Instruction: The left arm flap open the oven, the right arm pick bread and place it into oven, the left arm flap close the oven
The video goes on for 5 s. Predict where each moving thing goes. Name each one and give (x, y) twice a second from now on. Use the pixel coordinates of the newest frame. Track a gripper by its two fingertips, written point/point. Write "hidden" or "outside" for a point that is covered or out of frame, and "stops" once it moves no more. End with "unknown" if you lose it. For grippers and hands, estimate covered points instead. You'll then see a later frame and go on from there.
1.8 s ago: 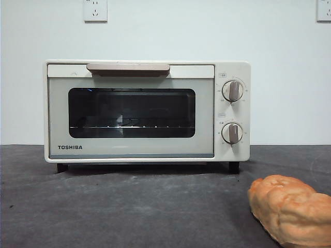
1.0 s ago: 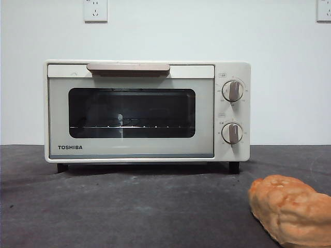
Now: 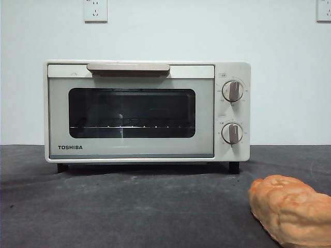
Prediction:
golden bread loaf: (296, 212) (296, 212) (296, 212) (296, 212) (296, 212) (296, 212) (295, 212) (292, 202) (280, 115) (280, 60) (284, 40)
left gripper: outside outside outside outside outside outside outside outside outside (80, 9)/(84, 5) (101, 32)/(104, 28)
right gripper: outside outside outside (300, 82)/(330, 100) (267, 155)/(320, 165) (249, 196)/(304, 196) (255, 212)/(297, 207) (259, 200)/(289, 195) (246, 111)/(278, 107) (244, 59)/(280, 54) (249, 39)/(286, 35)

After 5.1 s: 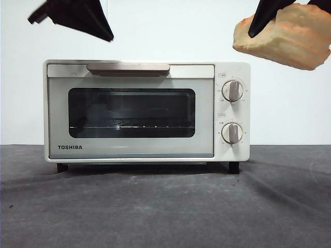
golden bread loaf: (284, 37) (285, 38) (285, 38) (285, 38) (286, 38) (286, 38) (269, 47) (222, 70) (169, 94) (149, 109) (153, 117)
oven door with window and handle: (131, 111) (131, 111) (131, 111) (130, 111) (128, 114) (124, 137) (123, 168) stops
left gripper: (109, 41)/(113, 37) (118, 59)/(123, 56) (124, 65)/(128, 63) (132, 65)/(136, 63) (133, 79)/(138, 76) (118, 106)/(125, 103) (119, 105)/(126, 102) outside outside outside outside
right gripper: (251, 36)/(288, 32) (252, 37)/(289, 33) (252, 37)/(289, 33) (252, 37)/(289, 33) (252, 37)/(289, 33) (252, 38)/(289, 34) (237, 45)/(273, 42) (196, 66)/(230, 65) (149, 88)/(180, 88) (136, 101)/(163, 105) (139, 111)/(172, 118)

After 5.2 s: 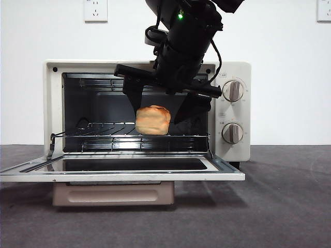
golden bread loaf: (153, 120) (153, 120) (153, 120) (153, 120) (153, 120) (153, 120) (153, 120) (153, 120) (155, 117) (155, 112) (155, 112)
oven door with window and handle: (123, 168) (123, 168) (123, 168) (123, 168) (123, 168) (123, 168) (123, 168) (123, 168) (124, 157) (127, 129) (131, 110)
left gripper: outside outside outside outside outside (16, 126)/(20, 122) (10, 183)/(14, 178) (14, 193)/(20, 188) (25, 180)/(29, 175) (40, 152)/(44, 147) (50, 119)/(53, 115)
right gripper: (137, 116)/(175, 123) (136, 73)/(178, 83) (178, 24)/(209, 33) (255, 14)/(257, 18) (253, 8)/(256, 13) (260, 17)/(264, 22) (257, 13)/(260, 18) stops

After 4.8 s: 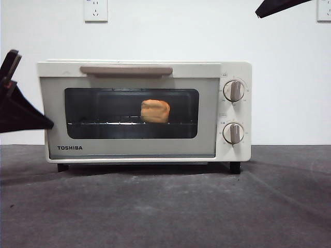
left gripper: (50, 129)/(53, 124) (51, 102)/(54, 99) (38, 63)/(41, 59) outside outside outside outside outside outside outside outside
right gripper: (256, 12)/(260, 18) (258, 13)/(262, 18) (259, 13)/(263, 18) (254, 7)/(257, 12) (252, 5)/(255, 10) (252, 4)/(256, 10) (248, 0)/(251, 3) stops

